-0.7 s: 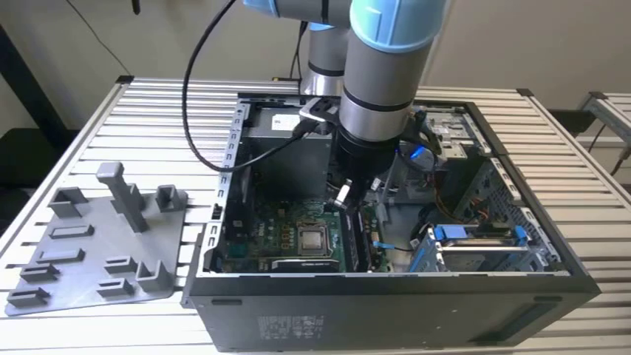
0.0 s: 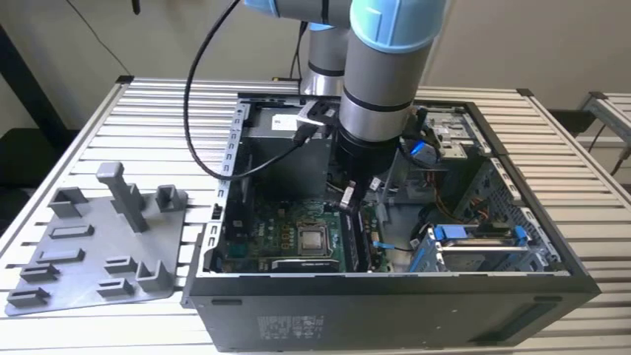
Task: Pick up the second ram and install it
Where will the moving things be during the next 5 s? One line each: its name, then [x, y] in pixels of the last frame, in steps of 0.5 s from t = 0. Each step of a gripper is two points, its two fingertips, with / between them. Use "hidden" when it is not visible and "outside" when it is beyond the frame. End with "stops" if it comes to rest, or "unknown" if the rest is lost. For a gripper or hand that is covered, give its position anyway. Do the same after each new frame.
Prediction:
gripper: [351, 212]/[351, 212] [351, 212]/[351, 212] [352, 211]/[352, 212] [351, 212]/[351, 212] [351, 212]/[351, 212] [350, 212]/[350, 212] [352, 213]/[352, 214] [353, 217]/[353, 218] [353, 221]/[353, 221] stops

